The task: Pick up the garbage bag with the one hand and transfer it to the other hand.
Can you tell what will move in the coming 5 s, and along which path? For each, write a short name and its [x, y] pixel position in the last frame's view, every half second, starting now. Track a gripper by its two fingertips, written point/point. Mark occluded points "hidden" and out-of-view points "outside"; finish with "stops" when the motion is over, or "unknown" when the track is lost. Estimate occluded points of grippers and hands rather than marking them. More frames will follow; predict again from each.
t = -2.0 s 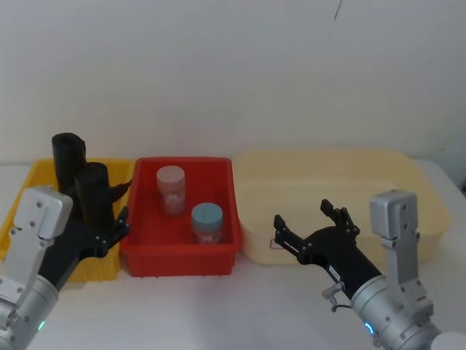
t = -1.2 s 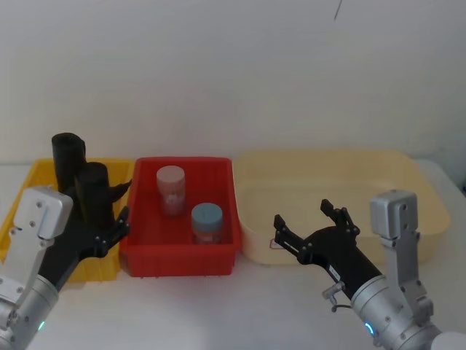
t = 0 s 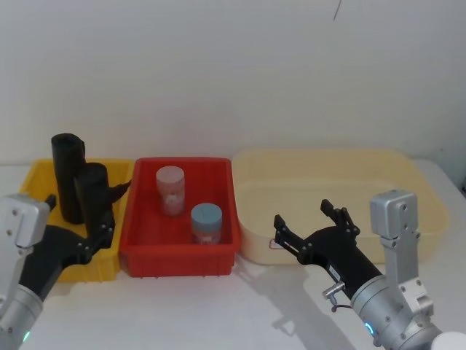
black garbage bag roll: [98, 205] [98, 205] [98, 205] [98, 205] [100, 204] [98, 199] [96, 178] [116, 144] [167, 128] [214, 131] [249, 140]
robot's left gripper: [60, 194]/[113, 213] [46, 195]/[99, 210] [55, 185]/[104, 198] [66, 176]/[113, 189] [78, 175]/[116, 185] [88, 172]/[111, 178] [82, 145]/[105, 153] [106, 102]/[129, 115] [169, 89]/[189, 103] [215, 91]/[233, 104] [251, 100]/[268, 113]

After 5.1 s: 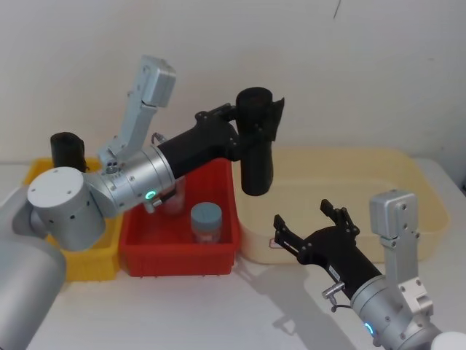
black garbage bag roll: [256, 141] [268, 150] [270, 153] [271, 154] [272, 155] [275, 155] [274, 155] [272, 155] [283, 151] [300, 145] [317, 139]
robot's left gripper: [257, 103]/[274, 116] [270, 112]/[287, 125] [272, 115]/[289, 128] [273, 116]/[290, 129] [273, 116]/[290, 129] [273, 116]/[290, 129] [273, 116]/[290, 130] [273, 116]/[290, 129] [268, 112]/[296, 134] [265, 111]/[298, 137] [265, 111]/[298, 137]
robot's right gripper: [277, 215]/[322, 199] [277, 215]/[322, 199] [274, 213]/[320, 197] [259, 208]/[303, 192] [250, 200]/[294, 185] [248, 185]/[292, 171] [243, 179]/[281, 167] [247, 176]/[271, 168] [246, 176]/[270, 168] [254, 172]/[277, 165] [297, 156]/[321, 151]

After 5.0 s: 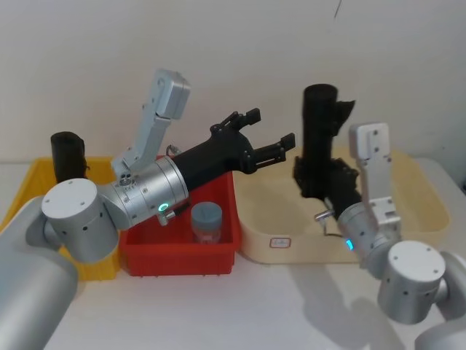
black garbage bag roll: [317, 139] [356, 147] [367, 176] [344, 178] [325, 202] [318, 205] stops
robot's left gripper: [265, 111]/[298, 137] [265, 111]/[298, 137] [265, 111]/[298, 137] [265, 111]/[298, 137] [258, 109]/[292, 135] [220, 104]/[259, 130] [168, 107]/[212, 131] [104, 126]/[155, 145] [45, 150]/[103, 164] [26, 158]/[87, 170] [20, 160]/[82, 172]
robot's right gripper: [297, 156]/[321, 151] [347, 144]/[370, 142] [360, 142]/[401, 139] [364, 142]/[409, 138] [357, 147]/[402, 142] [326, 169]/[369, 161] [291, 189]/[333, 177] [267, 197]/[309, 182] [236, 207]/[275, 187] [216, 215]/[253, 192] [201, 219]/[237, 195]

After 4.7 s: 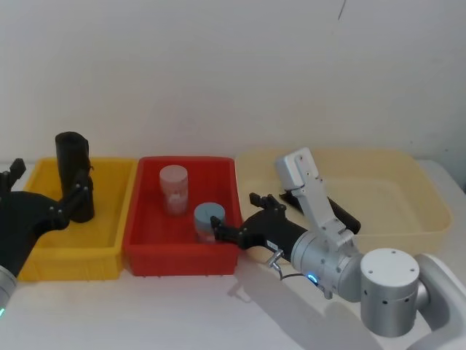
clear jar with blue lid: [207, 225] [207, 225] [207, 225] [206, 225] [205, 225] [205, 224] [212, 211] [227, 198] [243, 208] [260, 217] [270, 223]
robot's right gripper: [210, 217]/[246, 193] [197, 220]/[233, 196] [188, 224]/[224, 200] [181, 227]/[217, 203] [180, 225]/[216, 203] [184, 219]/[214, 202] [194, 208]/[218, 196] [220, 156]/[245, 148] [273, 113]/[300, 110] [298, 120]/[337, 116] [298, 135]/[339, 129]

